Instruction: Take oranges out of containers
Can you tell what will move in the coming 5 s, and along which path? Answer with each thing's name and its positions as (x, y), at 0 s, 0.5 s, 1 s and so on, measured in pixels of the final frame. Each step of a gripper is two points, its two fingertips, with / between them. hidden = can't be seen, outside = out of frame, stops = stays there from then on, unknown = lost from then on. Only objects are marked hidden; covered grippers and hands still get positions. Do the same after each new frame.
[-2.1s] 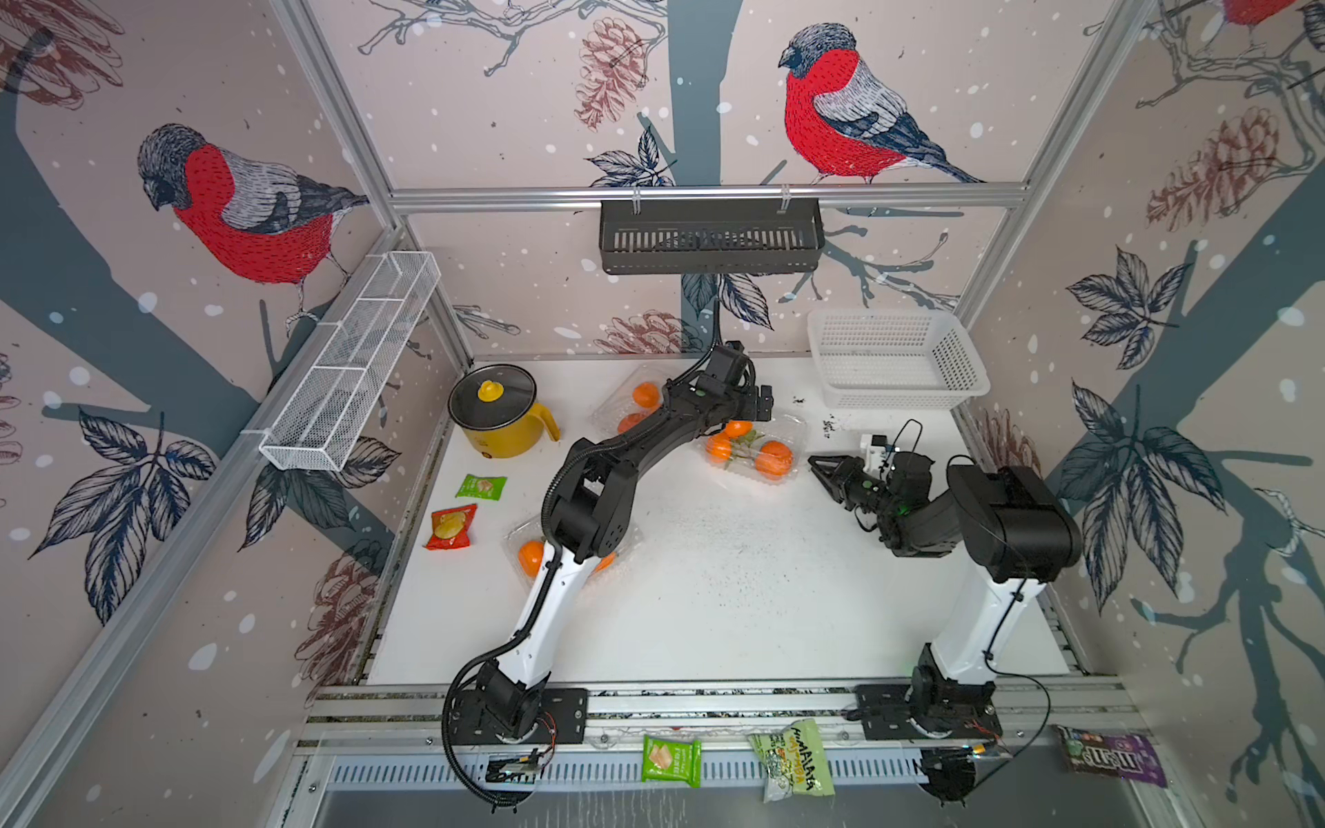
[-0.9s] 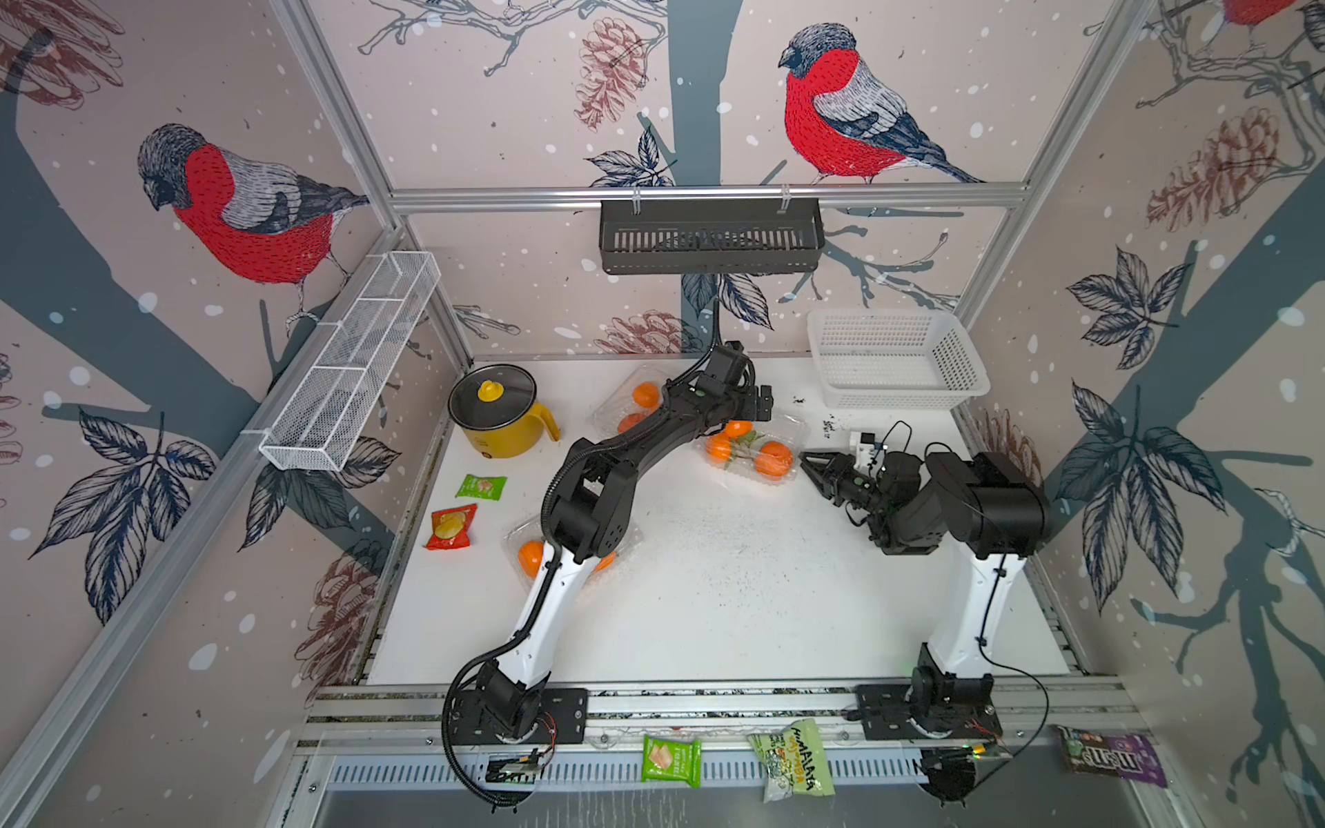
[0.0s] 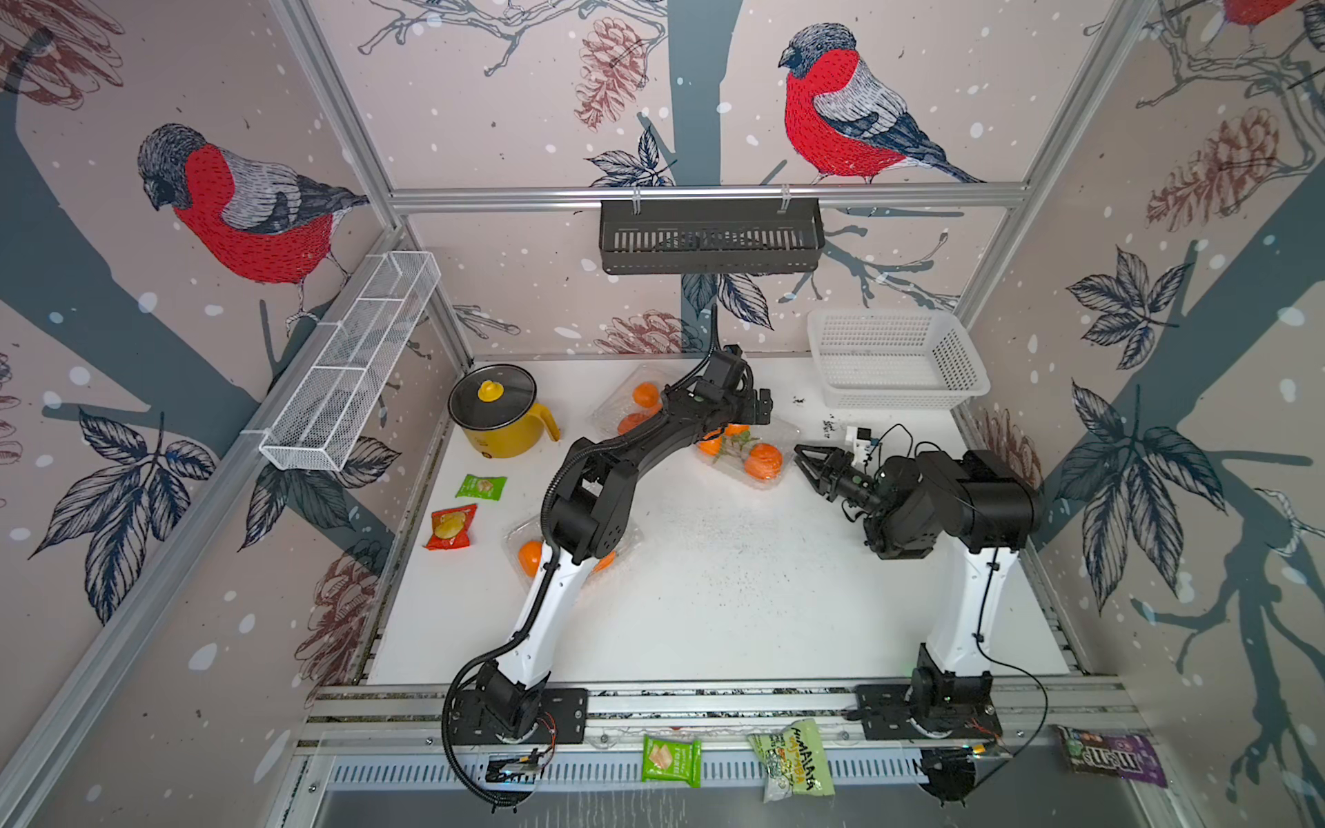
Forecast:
robot's left gripper: (730, 407)/(771, 408) (730, 409)/(771, 410) (730, 409)/(771, 410) (730, 409)/(771, 410) (730, 409)/(771, 410) (728, 409)/(769, 410) (728, 407)/(769, 408) (730, 401)/(772, 398) (714, 434)/(754, 424) (710, 509)/(735, 491) (715, 499)/(732, 480)
robot's right gripper: (796, 449)/(796, 458) (794, 464)/(795, 475) (784, 474)/(786, 484) (784, 477)/(786, 487) (780, 473)/(781, 483) (768, 463)/(769, 475) (764, 459)/(772, 470) stops

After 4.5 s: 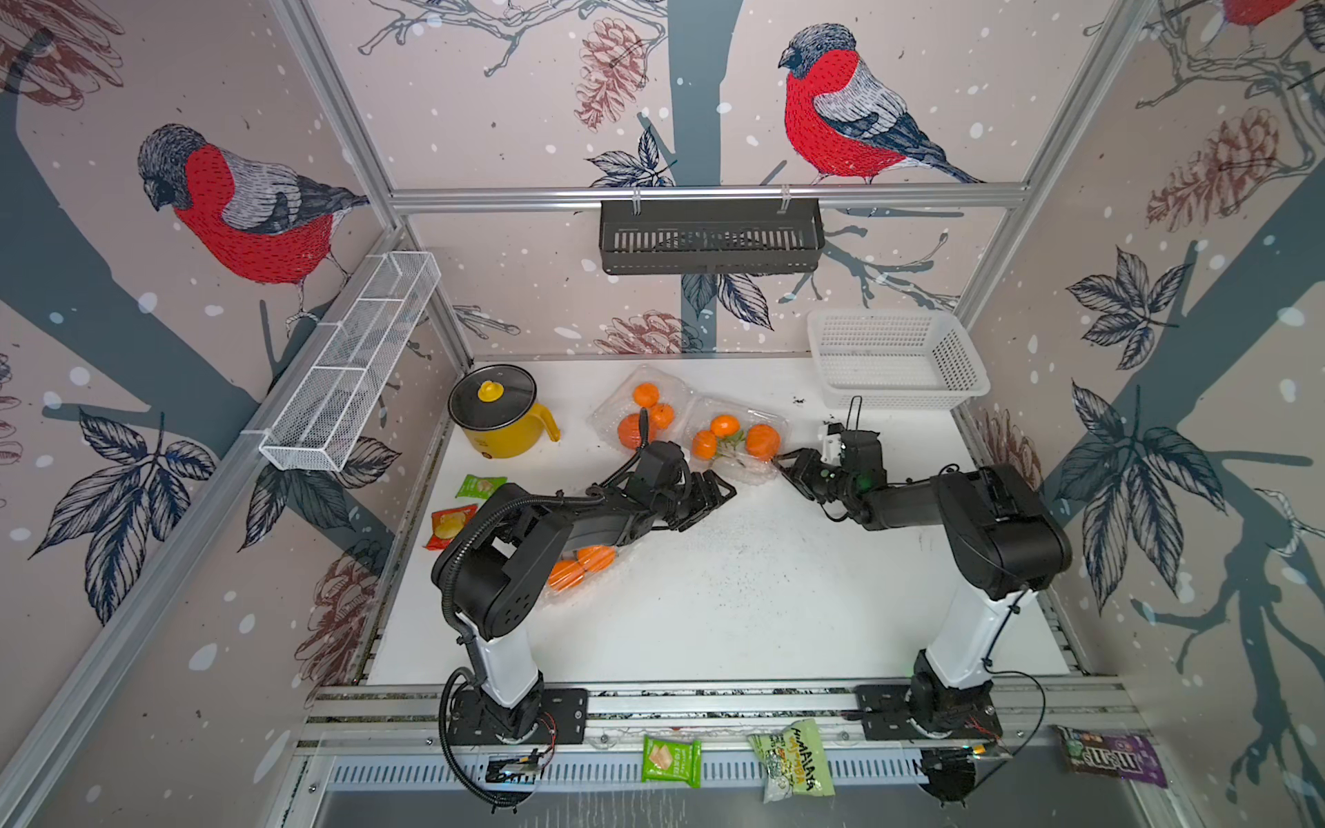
small orange on a stem: (704, 445) (703, 445) (702, 445) (701, 443) (700, 441) (702, 427) (700, 418) (700, 425) (705, 423) stops
robot's left gripper: (710, 509)/(735, 491) (715, 499)/(732, 480) (720, 496)/(736, 476) (723, 494)/(738, 474) (722, 494)/(736, 473) (726, 489)/(739, 468) (731, 486)/(744, 465) (735, 487)/(748, 466) (713, 458)/(726, 436) (703, 451)/(716, 429) (690, 441)/(702, 418)

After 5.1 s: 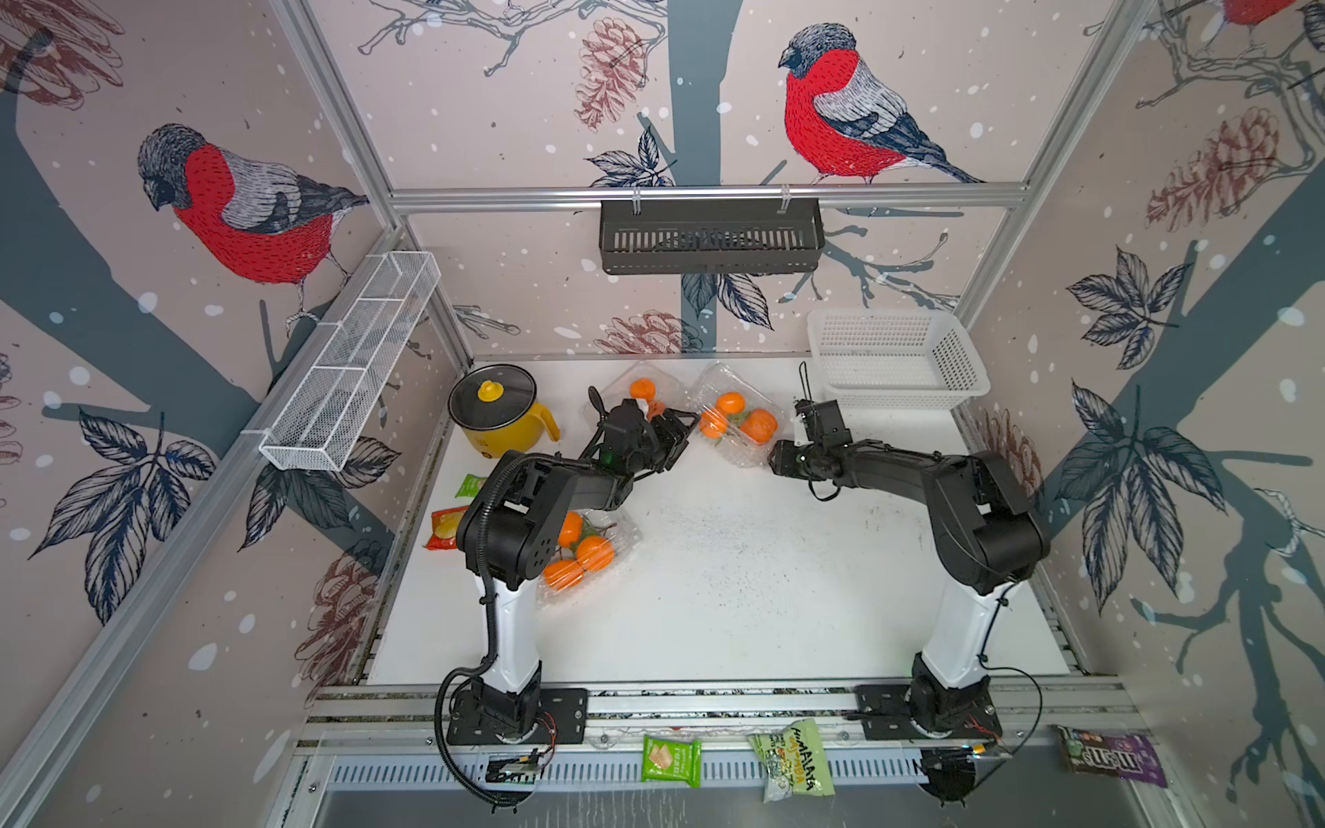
large orange: (760, 424) (761, 426) (763, 426) (766, 428) (767, 430) (768, 431) (771, 431) (771, 431) (768, 431) (765, 438) (760, 453)
robot's left gripper: (686, 439)/(698, 415) (688, 429)/(700, 407) (696, 419)/(707, 395) (696, 415)/(706, 388) (689, 421)/(701, 393) (696, 429)/(710, 400) (713, 423)/(729, 394) (714, 418)/(730, 390) (716, 416)/(732, 386) (715, 421)/(730, 391) (712, 443)/(727, 412)
robot's right gripper: (769, 460)/(788, 463) (767, 461)/(786, 462) (764, 461)/(784, 461) (767, 461)/(788, 460) (767, 447)/(803, 446) (767, 443)/(813, 442) (765, 423)/(807, 427) (753, 403)/(791, 404) (733, 406)/(771, 404) (733, 406)/(771, 405) (728, 422)/(767, 421)

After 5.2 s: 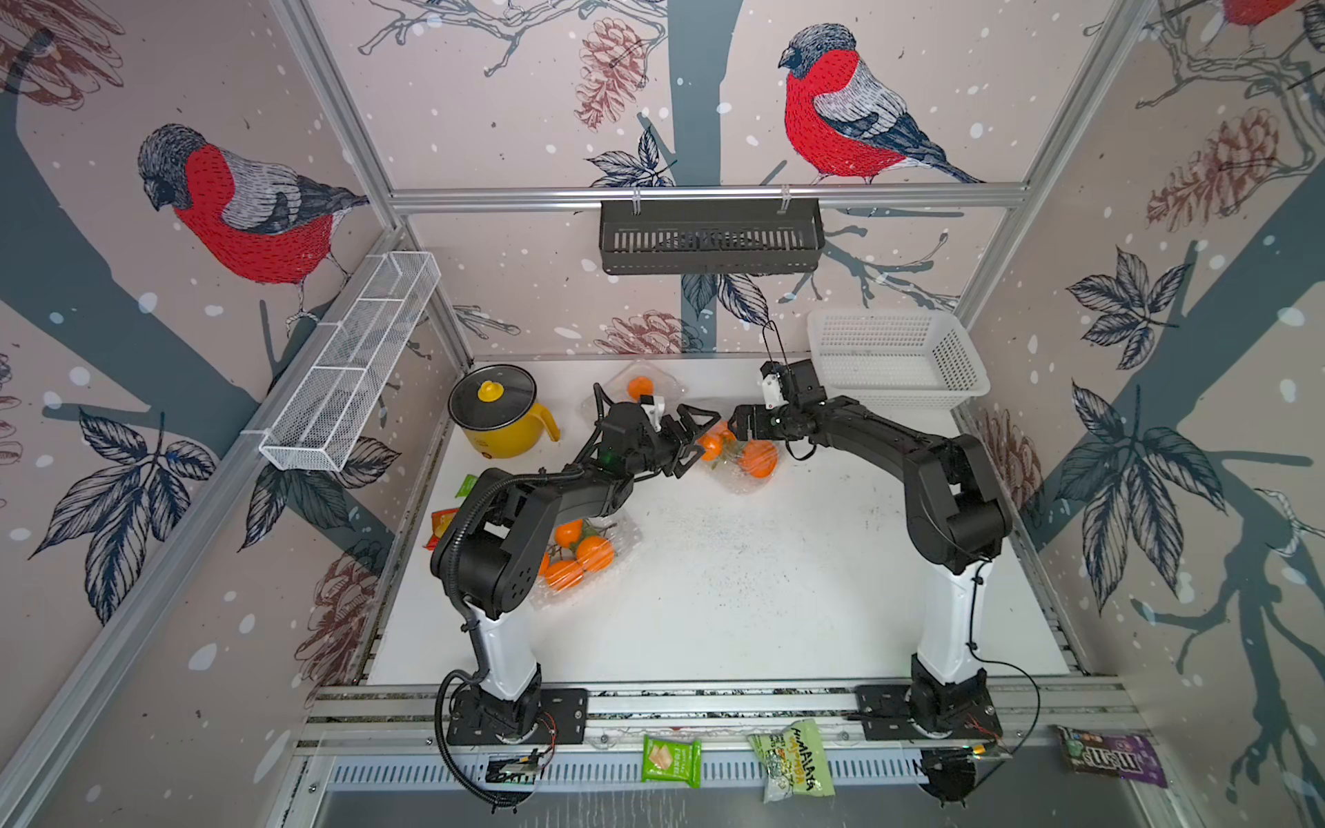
clear plastic clamshell container: (737, 449) (718, 472) (718, 476) (720, 476) (727, 474) (724, 473) (723, 472) (725, 471) (723, 466) (725, 460) (737, 457)
large orange: (758, 460) (737, 486) (735, 491) (737, 491) (747, 489) (746, 489) (746, 489) (747, 488) (746, 485) (744, 476) (744, 473)
robot's left gripper: (705, 447)/(719, 416) (676, 465)/(694, 433) (667, 476)/(687, 444) (681, 471)/(701, 439) (688, 488)/(709, 457) (698, 495)/(715, 463) (687, 488)/(702, 455) (668, 467)/(681, 435) (670, 460)/(684, 429) (674, 448)/(687, 416) (669, 441)/(687, 412)
robot's right gripper: (729, 426)/(768, 425) (730, 435)/(769, 434) (721, 444)/(755, 448) (709, 446)/(743, 451) (735, 424)/(773, 430) (735, 468)/(760, 489) (718, 482)/(734, 507) (723, 484)/(737, 513) (720, 475)/(731, 500) (737, 450)/(741, 469) (791, 400)/(796, 421)

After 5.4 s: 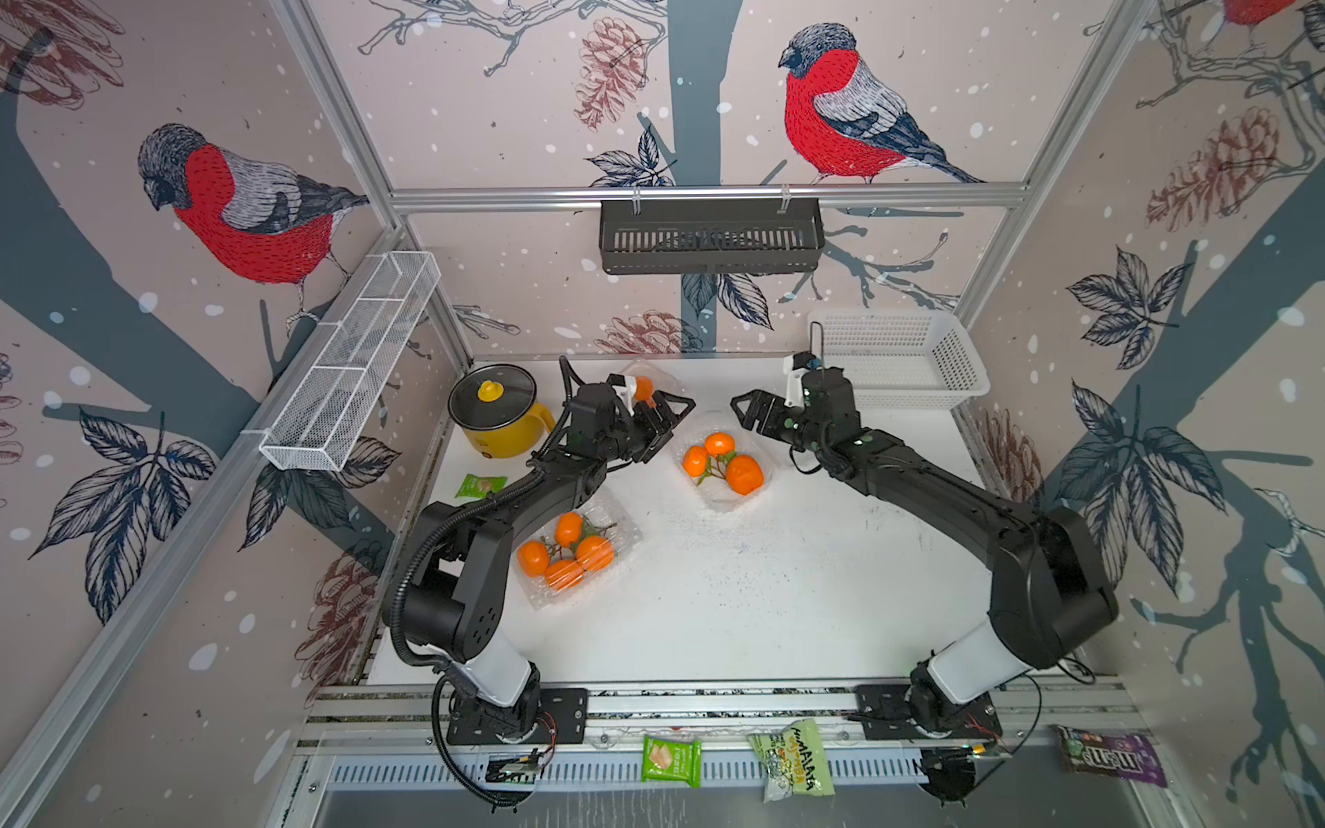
large orange: (743, 474) (743, 475) (756, 459) (819, 393) (865, 354) (883, 354) stops
small orange on a stem: (696, 462) (696, 460) (698, 462) (699, 462) (700, 462) (700, 462) (701, 459) (713, 447) (771, 379) (827, 369) (845, 367)
small orange on a stem: (718, 445) (721, 445) (723, 445) (725, 446) (727, 447) (727, 447) (722, 447) (725, 436) (789, 385) (846, 390) (864, 382)
robot's left gripper: (672, 431)/(693, 403) (663, 454)/(684, 428) (672, 446)/(692, 419) (736, 405)/(758, 382) (742, 414)/(765, 390) (692, 431)/(715, 409) (685, 456)/(707, 433) (690, 454)/(712, 430) (737, 398)/(761, 377) (752, 400)/(776, 379) (748, 409)/(772, 388)
robot's right gripper: (735, 401)/(767, 413) (725, 482)/(763, 475) (731, 459)/(762, 455) (830, 347)/(855, 358) (853, 326)/(891, 347) (742, 445)/(782, 443) (717, 486)/(747, 480) (729, 477)/(731, 477) (802, 371)/(805, 372) (860, 339)/(862, 341) (884, 337)/(885, 338)

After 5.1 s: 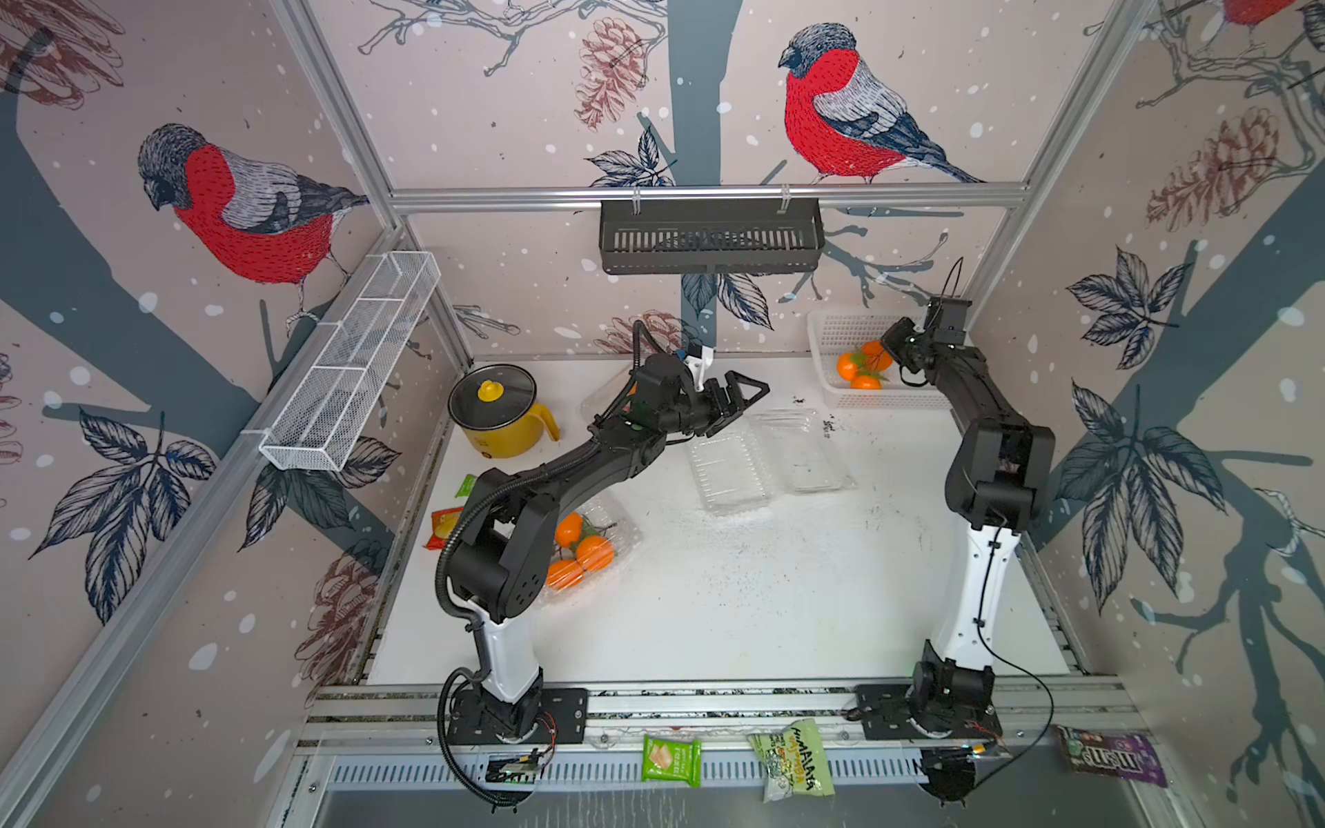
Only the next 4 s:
clear plastic clamshell container: (768, 460) (770, 455) (774, 445) (783, 440) (791, 435) (799, 431) stops
clear clamshell with several oranges: (573, 549) (573, 549) (573, 549) (598, 531) (622, 513) (646, 495) (635, 495) (618, 495) (615, 493)
robot's left gripper: (742, 408)/(767, 387) (644, 446)/(683, 428) (509, 497)/(551, 465) (516, 560)/(548, 517) (575, 521)/(602, 485) (586, 457)/(616, 425) (614, 471)/(648, 444) (610, 458)/(646, 433) (596, 453)/(631, 428)
robot's right gripper: (883, 334)/(888, 340) (784, 344)/(824, 358) (640, 491)/(681, 476) (591, 513)/(628, 500) (641, 488)/(675, 489) (692, 458)/(727, 464) (684, 479)/(714, 485) (657, 500)/(682, 503) (665, 477)/(687, 483)

